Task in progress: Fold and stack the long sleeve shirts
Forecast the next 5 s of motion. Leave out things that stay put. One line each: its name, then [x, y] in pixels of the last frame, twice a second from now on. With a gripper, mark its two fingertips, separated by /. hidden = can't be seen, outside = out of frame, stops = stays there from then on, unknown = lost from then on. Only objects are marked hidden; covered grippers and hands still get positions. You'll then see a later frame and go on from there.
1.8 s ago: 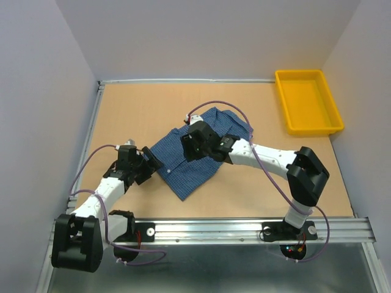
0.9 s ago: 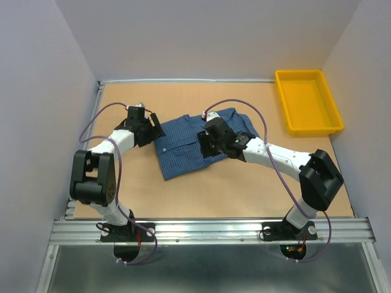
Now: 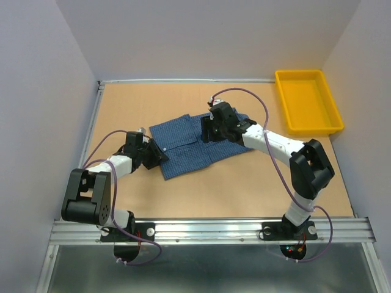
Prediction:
blue checked shirt: [197, 144] [197, 144] [196, 144] [190, 152] [186, 157] [185, 157] [185, 156] [187, 159] [192, 161] stops
robot's left gripper: [161, 162]/[168, 158] [164, 163]/[165, 163] [160, 161]/[161, 161] [153, 138]/[153, 138] [177, 142]/[177, 143] [181, 150]/[181, 150] [181, 149]/[181, 149] [189, 154]/[190, 154] [200, 153]/[201, 153] [209, 158]/[209, 158] [207, 145]/[214, 146]
robot's right gripper: [203, 137]/[213, 135] [198, 138]/[198, 138] [192, 140]/[192, 140] [173, 153]/[173, 153] [159, 154]/[159, 154] [161, 154]/[163, 155] [185, 140]/[188, 141] [191, 143]/[194, 145] [195, 146]/[197, 147] [195, 146]/[197, 147] [203, 139]/[209, 142]

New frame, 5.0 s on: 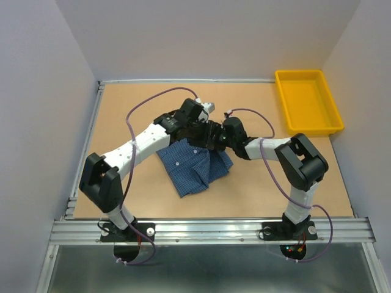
blue checked shirt: [194, 162] [194, 161] [194, 161] [194, 161] [194, 161] [194, 161] [194, 161] [194, 161] [195, 160] [202, 160] [203, 161]
robot's left gripper: [207, 147]/[214, 148] [185, 131]/[197, 131] [172, 141]/[182, 139] [173, 143]/[183, 140] [176, 135]/[186, 132] [165, 150]/[178, 146] [169, 156]/[182, 152] [174, 158]/[187, 155] [175, 160]/[188, 156] [176, 159]/[188, 156] [184, 164]/[194, 159]
robot's right gripper: [201, 140]/[208, 143] [214, 129]/[223, 130] [180, 161]/[189, 159] [215, 159]/[223, 159] [216, 151]/[225, 150] [209, 159]/[220, 160] [212, 167]/[224, 171] [205, 171]/[216, 176] [205, 171]/[205, 171] [216, 176]/[220, 179] [214, 163]/[221, 167]

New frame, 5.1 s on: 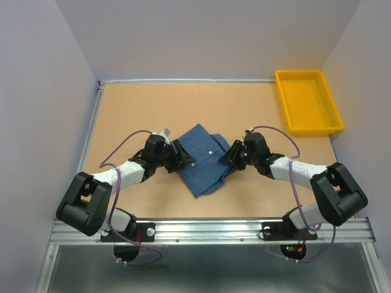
blue checked shirt: [203, 161] [205, 159] [206, 159] [206, 159] [205, 159] [216, 164] [216, 164] [215, 164] [211, 162] stops
robot's left gripper: [185, 166]/[194, 160] [187, 142]/[197, 138] [199, 133]/[209, 131] [185, 138]/[193, 132] [181, 145]/[189, 139] [183, 166]/[192, 160] [177, 153]/[185, 148] [183, 154]/[183, 154] [171, 149]/[180, 144] [175, 163]/[186, 158] [180, 176]/[190, 171]
robot's right gripper: [219, 160]/[223, 162] [233, 157]/[233, 157] [232, 155]/[234, 155] [230, 138]/[236, 139] [225, 155]/[230, 156] [222, 136]/[228, 137] [225, 151]/[234, 150] [230, 167]/[240, 168] [233, 157]/[244, 159] [232, 148]/[244, 150] [231, 157]/[243, 159]

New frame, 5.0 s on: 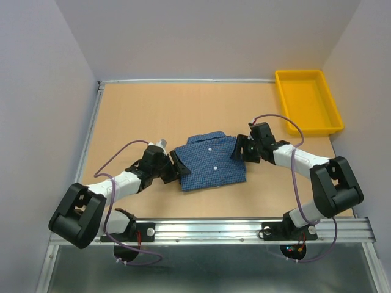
robot's left gripper: [180, 176]/[190, 171] [183, 176]/[189, 173] [184, 177]/[188, 175] [184, 177]/[187, 175] [183, 176]/[186, 174] [184, 176]/[185, 175] [175, 171]/[186, 165] [197, 163]/[204, 159] [186, 182]/[191, 176] [185, 145]/[192, 138] [181, 149]/[188, 142]
robot's right gripper: [231, 158]/[242, 160] [232, 161]/[234, 161] [231, 166]/[232, 167] [236, 163]/[239, 165] [235, 166]/[240, 169] [237, 171]/[237, 171] [234, 164]/[244, 169] [227, 156]/[235, 160] [227, 167]/[234, 173] [224, 135]/[231, 140] [223, 139]/[230, 145]

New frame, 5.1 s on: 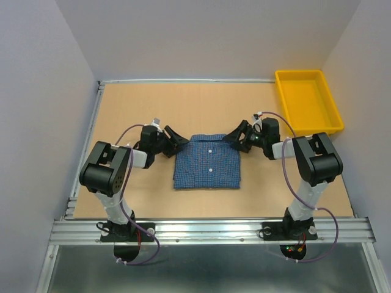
blue checked shirt: [207, 162] [207, 161] [201, 154] [191, 142] [190, 141] [190, 141] [189, 141] [192, 144] [195, 146] [198, 148] [201, 150]
robot's left gripper: [181, 148]/[188, 140] [187, 134]/[202, 131] [180, 163]/[194, 163] [173, 140]/[189, 143] [202, 161]/[212, 174] [205, 161]/[211, 172] [207, 168]/[207, 168] [210, 169]/[210, 169] [217, 171]/[217, 171] [224, 171]/[224, 171] [225, 171]/[231, 176]
robot's right gripper: [224, 138]/[231, 145] [238, 133]/[251, 139] [244, 163]/[256, 168] [241, 165]/[254, 171] [241, 161]/[255, 169] [244, 161]/[257, 170] [244, 155]/[255, 166] [230, 152]/[237, 163] [217, 151]/[223, 162] [215, 153]/[219, 160] [218, 157]/[218, 157]

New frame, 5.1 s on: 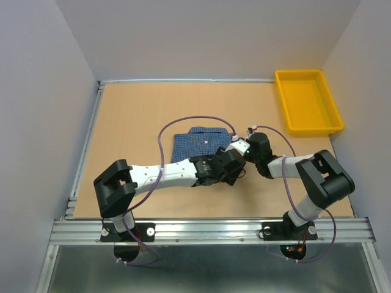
blue checked shirt: [201, 150] [240, 131] [253, 131] [237, 151] [236, 153] [235, 156] stops
robot's left gripper: [222, 167]/[234, 175] [175, 122]/[193, 123] [164, 133]/[181, 134] [160, 147]/[177, 146] [159, 155]/[175, 154] [146, 139]/[164, 138] [166, 142]/[182, 144] [192, 154]/[206, 159] stops
robot's right gripper: [218, 155]/[218, 155] [238, 131]/[238, 131] [254, 120]/[254, 120] [221, 157]/[221, 157] [212, 167]/[218, 160] [203, 175]/[217, 162] [243, 156]/[257, 158] [251, 159]/[259, 165] [248, 154]/[254, 160] [251, 156]/[258, 162] [250, 158]/[253, 161]

